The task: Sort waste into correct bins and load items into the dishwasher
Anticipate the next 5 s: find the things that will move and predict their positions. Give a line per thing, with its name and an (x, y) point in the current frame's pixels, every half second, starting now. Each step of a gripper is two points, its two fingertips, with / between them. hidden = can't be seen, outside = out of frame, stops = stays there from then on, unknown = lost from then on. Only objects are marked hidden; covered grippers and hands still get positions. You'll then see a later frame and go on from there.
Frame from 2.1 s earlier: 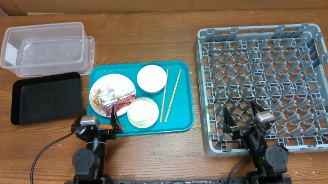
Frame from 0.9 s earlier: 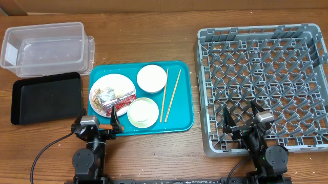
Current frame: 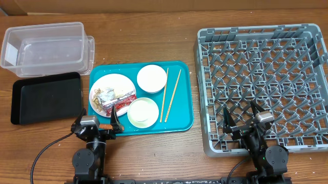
crumpled white napkin: (107, 95) (107, 95) (107, 95) hidden hidden (107, 95) (104, 89) (101, 83) hidden hidden (54, 43)
robot's left gripper: (86, 109)/(113, 107) (86, 112)/(113, 109) (83, 107)/(112, 104) (87, 101)/(115, 98) (88, 100)/(112, 91) (94, 97)/(109, 91) (102, 94)/(102, 94) (79, 54)/(79, 54) (55, 41)/(57, 40) (56, 58)/(74, 50) (96, 93)/(121, 94)
robot's right gripper: (225, 108)/(250, 102) (227, 109)/(251, 106) (234, 108)/(260, 108) (230, 104)/(256, 108) stops

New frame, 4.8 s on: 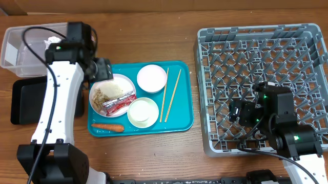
red foil wrapper: (119, 103) (116, 104) (112, 106) (109, 91) (99, 75) (81, 62) (65, 51) stops
white cup: (142, 111) (142, 111) (142, 111) (142, 111) (142, 111) (142, 111) (142, 111) (142, 111) (143, 113) (156, 102) (183, 82)
robot's left gripper: (85, 80)/(108, 76) (101, 97)/(124, 101) (112, 104)/(114, 104) (112, 92)/(112, 92) (98, 60)/(98, 60) (53, 32)/(59, 31) (60, 47)/(73, 43) (105, 89)/(121, 89) (129, 113)/(141, 114) (140, 105)/(141, 105) (176, 83)/(176, 83)
robot's right gripper: (230, 105)/(257, 109) (230, 105)/(257, 110) (230, 106)/(257, 110) (230, 105)/(257, 110) (230, 105)/(257, 110) (230, 104)/(256, 109) (230, 104)/(256, 108) (230, 103)/(256, 107) (230, 104)/(256, 108) (238, 100)/(266, 107) (217, 83)/(239, 85)

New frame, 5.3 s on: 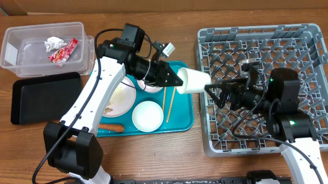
white cup: (194, 81) (199, 80) (199, 76) (203, 79) (207, 82) (209, 83) (209, 84) (209, 85) (209, 85) (209, 85) (211, 80)
robot's left gripper: (183, 83)/(183, 83) (188, 83)/(188, 83) (189, 80)/(189, 80) (195, 84)/(195, 84) (198, 87)/(198, 87) stops
robot's right gripper: (205, 88)/(220, 83) (202, 93)/(209, 81) (204, 88)/(211, 74) (203, 88)/(208, 71) (219, 84)/(222, 67) (219, 90)/(217, 74) (216, 92)/(214, 76) (214, 91)/(212, 78) (213, 91)/(211, 80) (210, 92)/(209, 81) (209, 90)/(208, 81)

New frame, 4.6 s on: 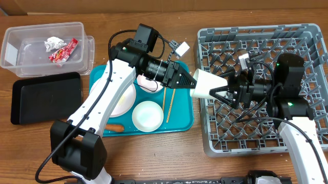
white cup: (209, 85) (212, 79) (219, 74) (251, 84) (296, 108) (295, 115) stops
white bowl: (148, 116) (148, 116) (148, 116) (148, 116) (148, 116) (148, 116) (148, 116) (148, 116) (148, 116) (148, 116) (155, 113)
robot's left gripper: (198, 85)/(198, 85) (197, 85)/(199, 85) (154, 80)/(163, 79) (105, 82)/(117, 81) (101, 82)/(114, 81) (100, 82)/(114, 81) (98, 82)/(116, 81) (95, 86)/(114, 83) (69, 96)/(95, 85) stops
robot's right gripper: (210, 93)/(208, 82) (209, 89)/(208, 79) (217, 75)/(222, 71) (251, 77)/(264, 83) (304, 100)/(319, 114) (296, 106)/(310, 120) (290, 104)/(307, 120) (264, 66)/(282, 76) (166, 96)/(183, 93) (160, 114)/(169, 112) (171, 108)/(172, 108)

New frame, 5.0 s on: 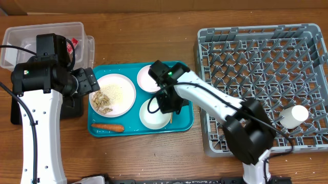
white bowl: (155, 113) hidden hidden hidden hidden hidden (271, 50) stops
pale pink bowl: (152, 79) (152, 79) (152, 79) (152, 79) (152, 79) (152, 79) (152, 79) (152, 79) (152, 79) (156, 79) (228, 42)
robot's left gripper: (68, 97)/(94, 86) (68, 97)/(94, 86) (68, 94)/(94, 82) (67, 90)/(93, 78) (67, 90)/(93, 78) (67, 92)/(94, 80) stops
robot's right gripper: (171, 108)/(172, 108) (265, 42)/(265, 42) outside (314, 55)/(315, 55) (284, 69)/(291, 71) (256, 48)/(273, 52) (174, 66)/(188, 64) (163, 76)/(174, 75) (165, 79)/(171, 79) (170, 81)/(170, 81) (247, 36)/(247, 36)

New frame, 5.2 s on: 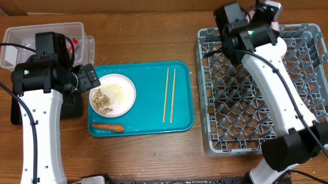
pale pink bowl: (263, 23) (274, 52) (257, 57) (243, 69) hidden hidden (240, 69) (240, 69) (240, 69) hidden (240, 69)
wooden chopstick: (173, 96) (173, 96) (173, 96) (173, 96) (173, 96) (173, 96) (173, 96) (175, 96) (187, 93) (214, 88) (210, 88)
robot's right gripper: (277, 40)/(277, 40) (277, 63)/(277, 63) (261, 70)/(263, 71) (231, 74)/(255, 79) (192, 68)/(213, 70) (172, 99)/(189, 98) (169, 105)/(182, 105) (176, 106)/(177, 106) (187, 96)/(187, 96) (216, 97)/(217, 97) (211, 101)/(221, 101)

